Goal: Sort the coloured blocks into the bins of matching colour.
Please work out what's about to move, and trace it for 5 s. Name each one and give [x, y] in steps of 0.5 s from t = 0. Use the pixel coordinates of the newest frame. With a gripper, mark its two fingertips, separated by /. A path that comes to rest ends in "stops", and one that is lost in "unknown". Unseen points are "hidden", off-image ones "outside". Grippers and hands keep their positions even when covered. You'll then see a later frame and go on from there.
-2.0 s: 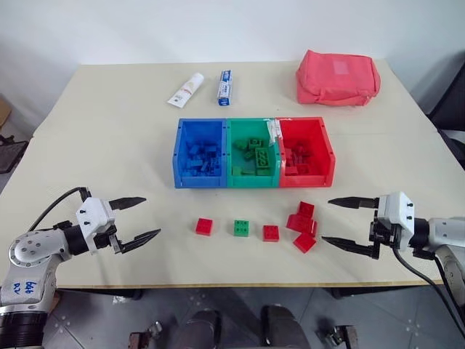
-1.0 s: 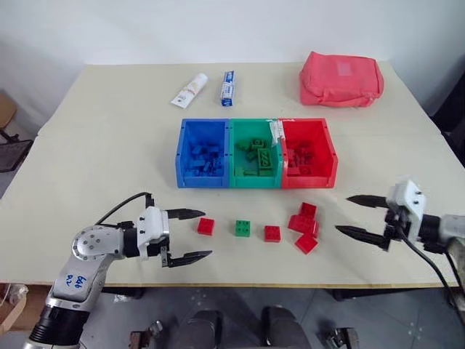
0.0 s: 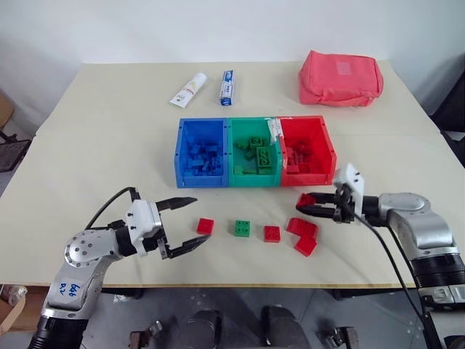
small red block: [305, 201] [306, 151] [307, 155] stops
long red block: [302, 228] [302, 228] [302, 228] [302, 228] [296, 219] [296, 191] [299, 152] [300, 144] stops
small red block: [306, 246] [306, 246] [306, 246] [306, 246] [302, 246] [302, 246] [302, 246] [302, 246] [302, 246] [294, 244] [294, 204]
left gripper: [198, 199]/[210, 236] [177, 180]/[197, 209] [191, 199]/[202, 233] [203, 210]/[209, 247] [200, 206]/[207, 242] [195, 196]/[206, 231] [187, 189]/[203, 222] [203, 212]/[208, 251] [195, 216]/[198, 254] [195, 216]/[201, 254] [185, 204]/[195, 240]
right gripper: [305, 195]/[296, 208] [306, 136]/[292, 146] [354, 183]/[341, 211] [334, 209]/[326, 239] [309, 214]/[305, 231] [312, 187]/[303, 204] [325, 145]/[309, 166] [368, 205]/[358, 236] [317, 225]/[315, 261] [295, 236]/[293, 253] [311, 204]/[303, 225]

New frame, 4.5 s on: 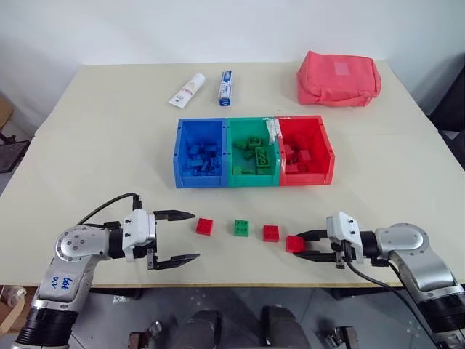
small red block: [294, 244] [294, 204] [294, 163] [294, 155] [299, 156] [294, 155] [294, 155] [294, 155] [301, 157] stops
small red block: [272, 233] [272, 233] [272, 233] [272, 233] [272, 233] [278, 201] [303, 151] [307, 143] [314, 145] stops
green block: [242, 228] [242, 228] [242, 228] [242, 228] [242, 228] [242, 228] [242, 228] [242, 228] [242, 228] [246, 226] [260, 138]
left gripper: [195, 216]/[201, 254] [185, 204]/[195, 240] [175, 192]/[189, 225] [190, 207]/[196, 243] [185, 208]/[194, 242] [184, 195]/[198, 228] [176, 177]/[196, 204] [163, 194]/[175, 225] [248, 203]/[252, 238] [246, 220]/[248, 234] [258, 134]/[267, 143]
right gripper: [295, 236]/[293, 253] [311, 204]/[303, 225] [327, 172]/[313, 198] [346, 205]/[342, 238] [269, 222]/[270, 254] [280, 196]/[276, 211] [314, 139]/[294, 160] [326, 181]/[318, 213] [325, 205]/[320, 241] [332, 210]/[323, 245] [352, 174]/[326, 198]

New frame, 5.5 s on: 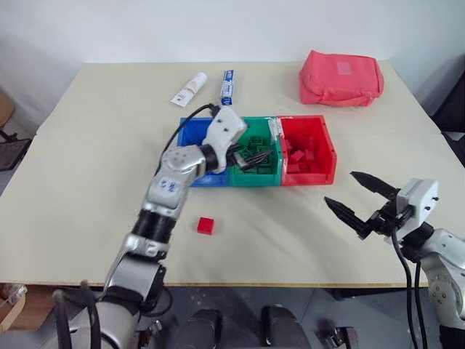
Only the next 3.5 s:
small red block: [205, 226] [205, 226] [205, 226] [208, 226] [251, 197] [310, 147] [294, 150] [294, 150]
left gripper: [248, 127]/[272, 151] [160, 192]/[176, 220] [186, 209]/[192, 242] [210, 216]/[211, 235] [251, 191]/[255, 205] [308, 140]/[318, 154] [283, 140]/[299, 168] [200, 176]/[216, 204]
right gripper: [350, 172]/[324, 197] [308, 189]/[298, 222] [309, 207]/[305, 243] [314, 221]/[310, 258] [341, 204]/[323, 233] [370, 200]/[341, 224] [359, 190]/[331, 215] [340, 192]/[321, 220]

